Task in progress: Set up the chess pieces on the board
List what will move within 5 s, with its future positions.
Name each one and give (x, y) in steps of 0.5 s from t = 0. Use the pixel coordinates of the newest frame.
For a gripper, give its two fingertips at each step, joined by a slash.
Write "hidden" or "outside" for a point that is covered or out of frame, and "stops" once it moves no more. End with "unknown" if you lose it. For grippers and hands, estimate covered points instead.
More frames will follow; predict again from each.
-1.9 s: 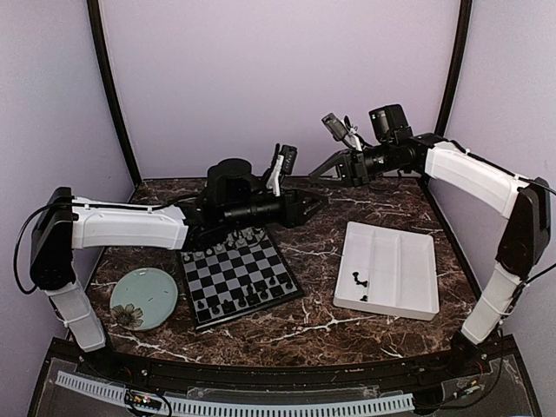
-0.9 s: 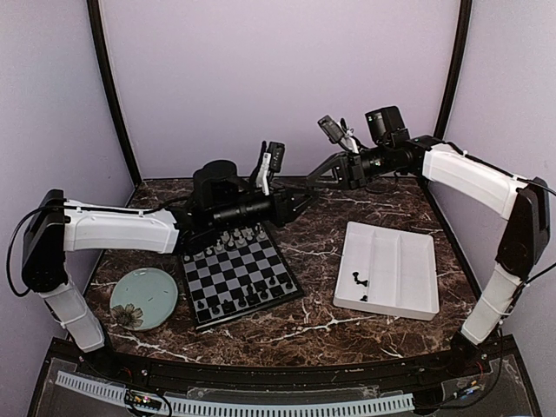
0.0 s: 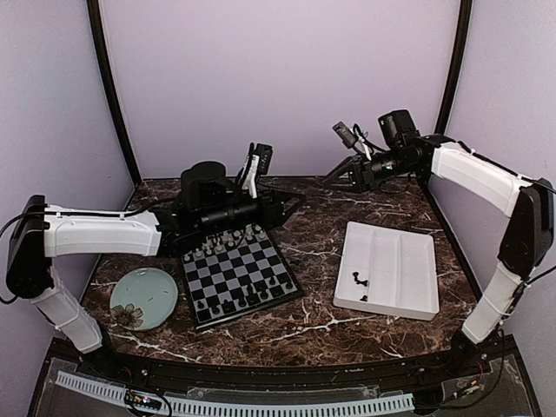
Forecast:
black pawn: hidden (292, 260) (292, 260) (292, 260) (290, 259) (282, 254) (254, 262) (236, 281) (236, 286) (236, 292) (236, 294)
robot's left gripper: (293, 194)/(304, 198) (253, 196)/(269, 200) (222, 200)/(239, 201) (208, 204)/(226, 205) (207, 209)/(225, 210) (207, 211)/(225, 212) (202, 210)/(219, 211) (192, 209)/(210, 209) (182, 209)/(201, 208) stops
robot's right gripper: (324, 186)/(323, 183) (333, 231)/(335, 226) (306, 253)/(308, 245) (292, 254)/(294, 246) (291, 262)/(292, 257) (291, 254)/(291, 252) (250, 258)/(250, 255) (236, 282)/(236, 279) (234, 291)/(234, 288) (235, 294)/(234, 289) (229, 281)/(229, 275)

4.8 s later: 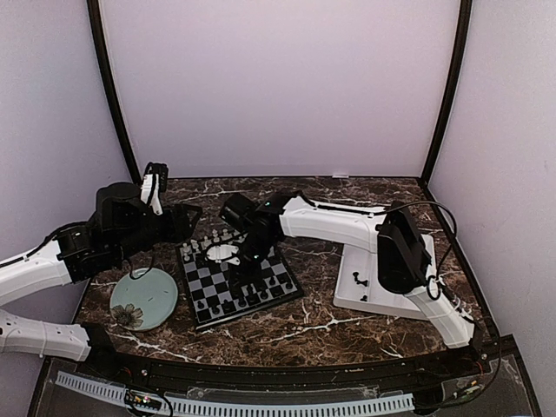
black rook: (362, 283) (362, 283) (362, 283) (362, 283) (361, 282) (358, 276) (332, 243) (313, 234) (307, 235) (304, 233) (300, 230)
robot's left gripper: (182, 210)/(201, 210) (189, 210)/(209, 210) (214, 204)/(233, 206) (215, 202)/(234, 204) (214, 201)/(233, 203) (214, 203)/(232, 205) (259, 217)/(270, 219) (293, 223)/(300, 223) (301, 227)/(305, 226) (304, 229)/(307, 229) (301, 226)/(303, 225)
robot's right gripper: (232, 290)/(232, 284) (268, 246)/(269, 240) (349, 269)/(350, 263) (362, 286)/(363, 279) (364, 288)/(366, 282) (358, 278)/(359, 274) (331, 246)/(331, 242) (309, 235)/(308, 231) stops

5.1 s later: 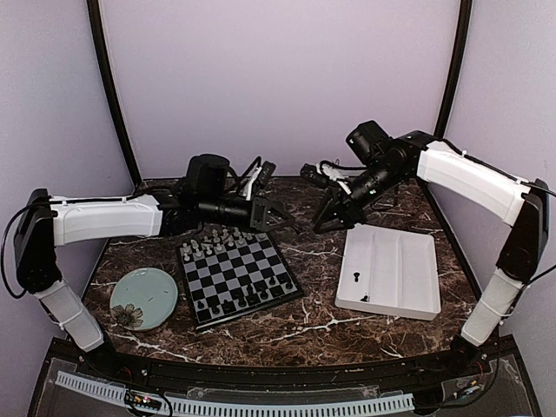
black rook: (299, 229) (234, 256) hidden hidden hidden (203, 315) stops
robot's left gripper: (291, 222)/(292, 221) (220, 242)/(223, 243) (191, 278)/(194, 279) (194, 303)/(197, 304) (197, 305)/(200, 306) (200, 306)/(203, 307) (200, 308)/(204, 310) (197, 302)/(207, 306) (201, 254)/(214, 259) (229, 236)/(244, 240) (226, 235)/(241, 239)
robot's right gripper: (315, 231)/(314, 222) (330, 236)/(329, 229) (338, 253)/(340, 246) (340, 246)/(342, 238) (340, 246)/(342, 238) (340, 246)/(342, 238) (340, 246)/(342, 238) (342, 247)/(343, 239) (359, 261)/(358, 254) (361, 276)/(356, 266) (360, 277)/(355, 269)

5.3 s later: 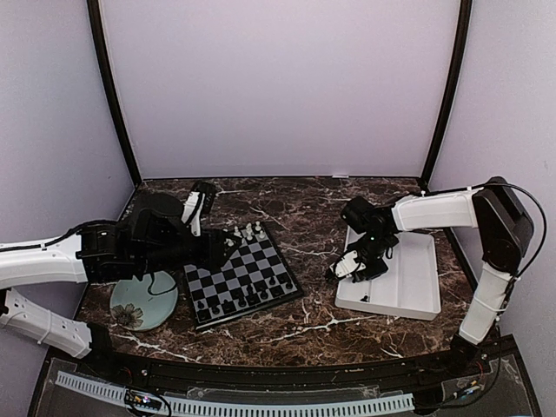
black pawn: (355, 278) (355, 278) (343, 245) (335, 237) (333, 236) (334, 237) (323, 241) (278, 262) (227, 292) (220, 296) (222, 296)
robot's left gripper: (225, 238)/(241, 241) (230, 238)/(245, 242) (290, 228)/(303, 230) (326, 236)/(335, 237) (332, 235)/(338, 236) (333, 234)/(335, 234) (334, 237)/(336, 237) (285, 254)/(287, 255) (231, 284)/(233, 286) (217, 293)/(219, 295) (219, 294)/(222, 295)
robot's right gripper: (359, 280)/(355, 274) (359, 278)/(358, 274) (344, 248)/(344, 245) (338, 236)/(338, 235) (337, 236)/(336, 234) (336, 237)/(336, 235) (340, 242)/(339, 233) (358, 245)/(357, 229) stops

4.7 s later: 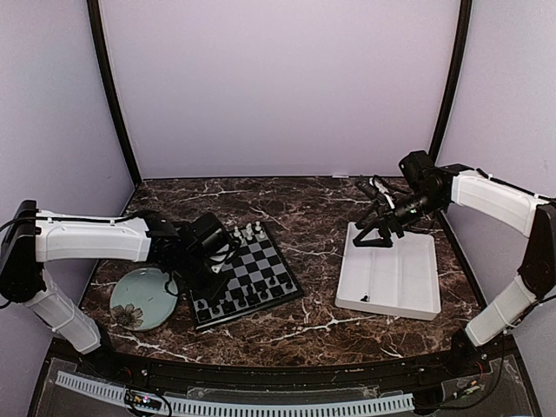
black pawn: (365, 299) (365, 299) (365, 299) (365, 299) (365, 299) (365, 299) (362, 297) (346, 284) (353, 283) (351, 286) (351, 290)
robot's left gripper: (219, 294)/(222, 295) (219, 295)/(222, 297) (220, 296)/(224, 299) (218, 297)/(226, 302) (219, 257)/(231, 263) (243, 215)/(256, 219) (260, 213)/(273, 217) (260, 216)/(272, 220) (260, 220)/(272, 224) (259, 229)/(271, 233) (255, 228)/(267, 232)
robot's right gripper: (355, 243)/(358, 227) (354, 245)/(357, 230) (353, 247)/(356, 233) (352, 248)/(355, 235) (356, 221)/(363, 203) (374, 261)/(373, 244) (362, 283)/(356, 270) (351, 237)/(352, 230) (352, 272)/(351, 262) (352, 283)/(348, 272) (354, 286)/(348, 275)

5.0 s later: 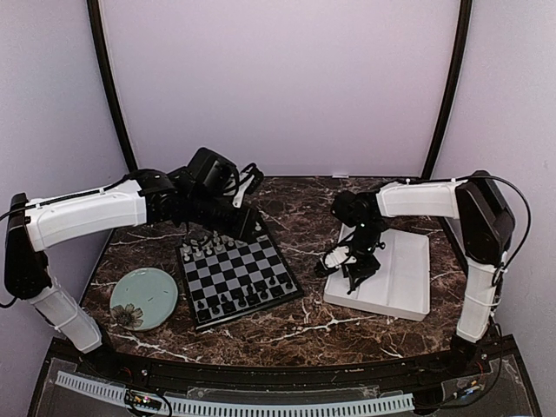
black pawn: (351, 290) (353, 288) (356, 286) hidden hidden hidden hidden hidden (364, 277) (362, 275) (355, 266)
robot's left gripper: (255, 228)/(267, 232) (252, 231)/(264, 235) (253, 229)/(265, 234) (253, 232)/(265, 236) (252, 235)/(264, 239) (252, 237)/(264, 241) (251, 237)/(263, 242) (252, 236)/(264, 241) (250, 236)/(262, 240) stops
robot's right gripper: (354, 287)/(348, 276) (354, 292)/(349, 283) (354, 289)/(349, 280) (358, 287)/(354, 277) (359, 285)/(355, 275) (363, 280)/(361, 271) (361, 273)/(359, 266) (357, 269)/(356, 262) (364, 274)/(362, 266) (363, 280)/(361, 273) (358, 272)/(357, 267)

